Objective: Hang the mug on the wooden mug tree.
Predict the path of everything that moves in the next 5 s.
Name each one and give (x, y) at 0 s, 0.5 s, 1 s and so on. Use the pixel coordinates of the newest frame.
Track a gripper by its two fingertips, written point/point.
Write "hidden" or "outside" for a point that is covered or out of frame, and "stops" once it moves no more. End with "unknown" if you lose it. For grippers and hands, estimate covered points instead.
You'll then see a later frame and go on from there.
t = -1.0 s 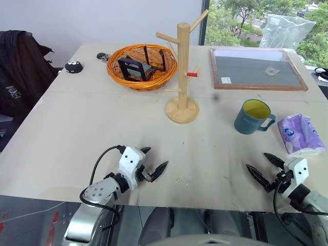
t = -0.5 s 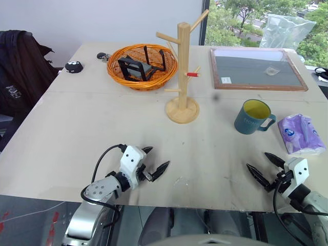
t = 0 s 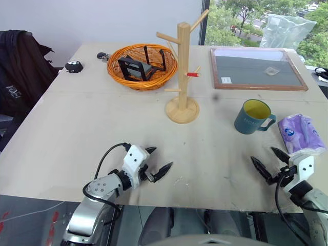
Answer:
teal mug with yellow interior: (254, 117) (253, 116) (249, 114) (244, 112) (244, 112) (249, 111) (223, 104) (192, 87) (190, 93) stops
left gripper: (157, 148)/(173, 162) (193, 138)/(200, 166) (196, 134)/(203, 161) (196, 132)/(204, 158) (196, 130)/(204, 156) (190, 125)/(202, 148) (176, 103)/(194, 122) (159, 101)/(178, 118) (153, 99)/(172, 116) (152, 121)/(170, 138) (150, 147)/(167, 163)
right gripper: (251, 156)/(271, 147) (259, 128)/(284, 124) (254, 126)/(277, 122) (251, 121)/(271, 115) (252, 118)/(257, 115) (259, 111)/(263, 107) (237, 94)/(238, 88) (208, 77)/(209, 72) (204, 82)/(207, 77) (209, 111)/(225, 92) (226, 148)/(240, 133)

